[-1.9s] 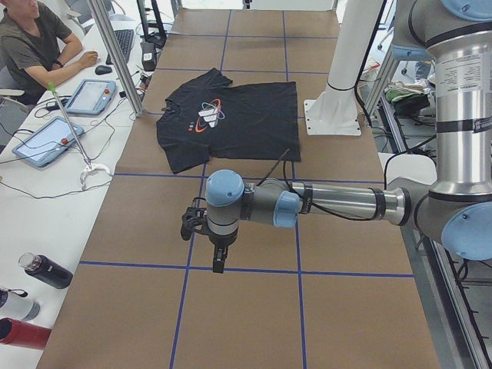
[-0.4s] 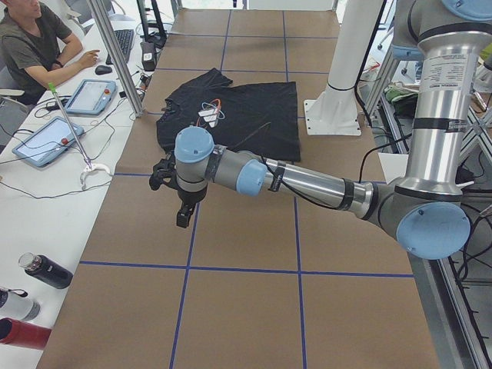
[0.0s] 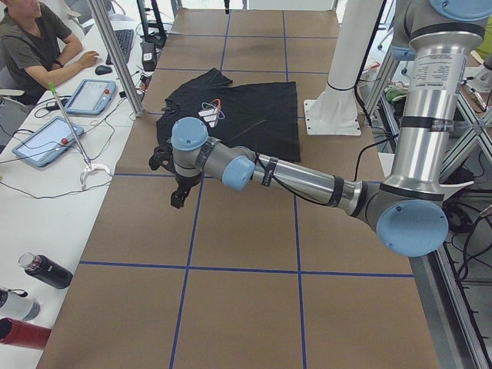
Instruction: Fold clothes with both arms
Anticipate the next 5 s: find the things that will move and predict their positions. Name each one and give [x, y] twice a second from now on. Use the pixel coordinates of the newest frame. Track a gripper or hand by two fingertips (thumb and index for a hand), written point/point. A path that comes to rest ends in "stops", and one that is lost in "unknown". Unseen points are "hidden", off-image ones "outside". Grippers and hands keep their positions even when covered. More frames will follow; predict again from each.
robot's left gripper: [181, 202]/[195, 181] [171, 179]/[184, 159] [170, 171]/[181, 152] [172, 163]/[180, 144] [172, 160]/[179, 141] stops
robot's right gripper: [229, 14]/[229, 9] [217, 23]/[216, 17] [211, 40]/[210, 34] [210, 56]/[209, 50] [215, 66]/[213, 60] [216, 70]/[214, 64] [215, 71]/[214, 66] stops

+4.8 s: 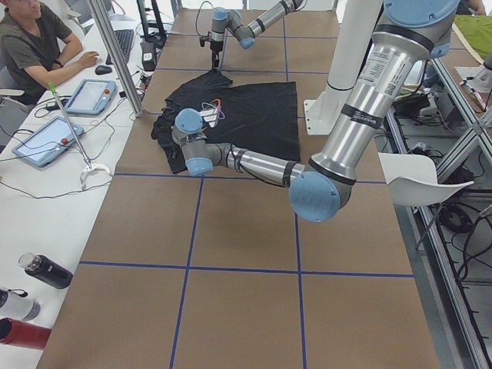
human hand on the left: [95, 54]/[99, 55] [92, 52]/[97, 53] [91, 52]/[96, 53] [93, 52]/[98, 54] [95, 53]/[100, 55] [91, 53]/[96, 55] [84, 52]/[90, 55] outside outside outside outside
robot's left gripper: [173, 158]/[181, 139] [173, 158]/[181, 139] [173, 158]/[181, 139] [173, 158]/[181, 139] [173, 158]/[181, 139] [173, 158]/[181, 140] [173, 158]/[181, 140] [173, 158]/[181, 139] [172, 156]/[179, 137] [170, 160]/[176, 142] [165, 171]/[170, 155]
robot's right gripper: [217, 72]/[216, 69] [217, 71]/[216, 69] [216, 70]/[216, 70] [210, 69]/[210, 69] [204, 76]/[204, 76] [191, 85]/[191, 85] [189, 93]/[189, 93] [188, 94]/[188, 94] [186, 93]/[188, 89] [195, 75]/[198, 70] [203, 66]/[205, 62]

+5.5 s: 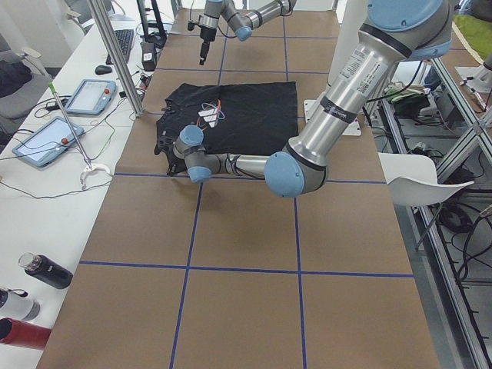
robot's left gripper: [170, 172]/[175, 159] [174, 172]/[177, 161] [174, 172]/[177, 163] [175, 168]/[176, 167] [173, 161]/[173, 161] [176, 139]/[176, 138] [185, 115]/[185, 115] [188, 111]/[188, 111] [190, 111]/[190, 99] [214, 118]/[213, 100] [235, 131]/[233, 112]
robot's right gripper: [203, 65]/[206, 61] [203, 64]/[205, 61] [203, 65]/[205, 61] [203, 65]/[205, 61] [203, 65]/[205, 61] [203, 65]/[205, 61] [202, 65]/[205, 61] [202, 65]/[205, 61] [203, 65]/[206, 61] [212, 62]/[215, 59] [237, 59]/[240, 55]

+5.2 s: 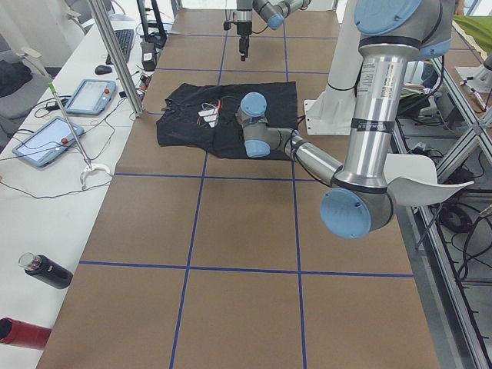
robot's left gripper: [241, 139]/[239, 120] [249, 152]/[247, 131] [251, 148]/[250, 127] stops
robot's right gripper: [246, 61]/[249, 58] [270, 72]/[271, 67] [288, 78]/[288, 72] [293, 83]/[292, 76] [295, 86]/[293, 78] [295, 86]/[294, 79] [296, 86]/[295, 80] stops

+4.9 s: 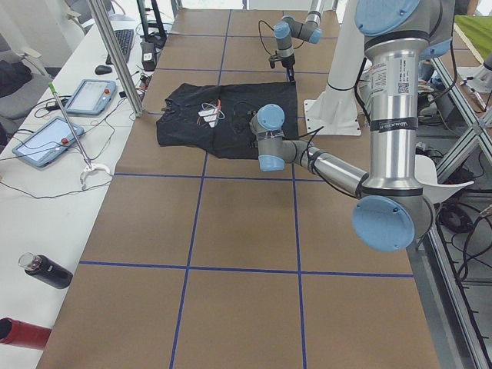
human hand on the left: outside outside outside [37, 68]/[47, 77] [28, 51]/[39, 55] [45, 49]/[53, 54] [62, 48]/[69, 53] [74, 47]/[80, 52] [75, 46]/[81, 52] [80, 47]/[85, 53] [91, 50]/[97, 53]
human hand on the right: outside outside outside [44, 69]/[50, 77] [34, 65]/[32, 72] [67, 42]/[68, 48] [102, 18]/[106, 22] [129, 5]/[135, 7] [140, 9]/[146, 12] [139, 18]/[145, 21] [115, 35]/[121, 38]
robot's left gripper: [250, 144]/[250, 123] [250, 143]/[250, 122] [255, 144]/[254, 122] [272, 147]/[268, 127] [285, 148]/[279, 129] [289, 152]/[284, 134] [293, 156]/[287, 138] [296, 158]/[290, 141] [297, 159]/[292, 142] [300, 159]/[295, 143] [300, 157]/[296, 143]
robot's right gripper: [296, 85]/[295, 82] [296, 84]/[296, 83] [295, 81]/[295, 81] [292, 77]/[292, 77] [289, 75]/[289, 75] [288, 74]/[288, 74] [288, 73]/[288, 73] [287, 72]/[287, 72] stops

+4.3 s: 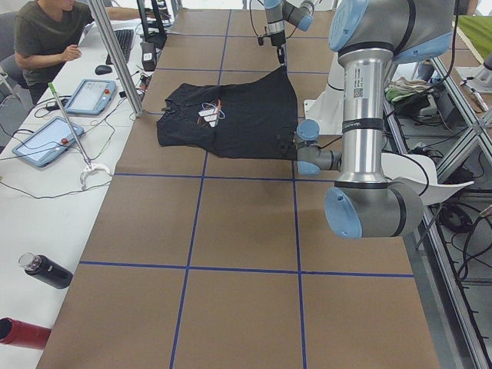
black printed T-shirt: [231, 116] [231, 116] [231, 116] [232, 115] [232, 115] [241, 115] [248, 115] [246, 116] [238, 118] [231, 119] [224, 117]
human hand on the left: [76, 46]/[81, 52] [87, 49]/[93, 53] [98, 51]/[105, 54] stops
human hand on the right: [148, 12]/[154, 15] [123, 29]/[129, 32] [99, 47]/[104, 50] [99, 50]/[105, 52] stops
robot's left gripper: [300, 159]/[294, 142] [300, 158]/[295, 143] [299, 155]/[296, 145] [298, 150]/[297, 149] [301, 141]/[301, 141] [312, 130]/[312, 129] [324, 126]/[323, 125] [317, 125]/[317, 124] [288, 118]/[288, 117] [247, 121]/[247, 121] [216, 128]/[216, 127]
robot's right gripper: [286, 70]/[286, 70] [285, 70]/[285, 70] [285, 69]/[285, 69] [285, 68]/[285, 68] [286, 67]/[286, 67] [295, 58]/[295, 58] [306, 55]/[306, 55] [302, 59]/[302, 59] [280, 58]/[280, 58] [253, 55]/[253, 55] [229, 60]/[229, 60]

